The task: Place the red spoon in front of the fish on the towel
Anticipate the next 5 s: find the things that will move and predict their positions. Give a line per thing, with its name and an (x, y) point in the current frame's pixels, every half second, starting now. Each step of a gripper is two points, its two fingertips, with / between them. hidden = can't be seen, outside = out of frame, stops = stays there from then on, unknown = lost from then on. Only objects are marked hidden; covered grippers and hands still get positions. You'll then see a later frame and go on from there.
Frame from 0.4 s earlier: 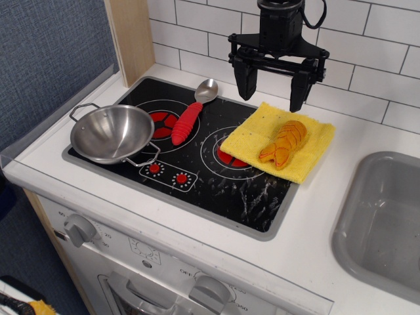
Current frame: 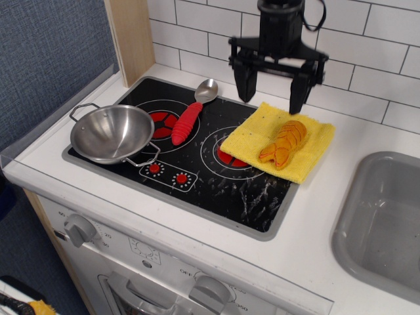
red-handled metal spoon: (194, 112) (194, 112) (194, 112) (194, 112) (194, 112) (194, 112) (222, 106) (239, 136) (242, 173) (239, 197) (235, 205)
black robot gripper: (246, 102)/(294, 113) (221, 107)/(267, 117) (197, 112)/(239, 122) (176, 116)/(216, 126) (175, 120)/(210, 130) (180, 123)/(203, 128) (205, 115)/(228, 121) (219, 149)/(243, 156) (221, 191)/(247, 200) (217, 215)/(244, 225) (213, 221)/(240, 230)

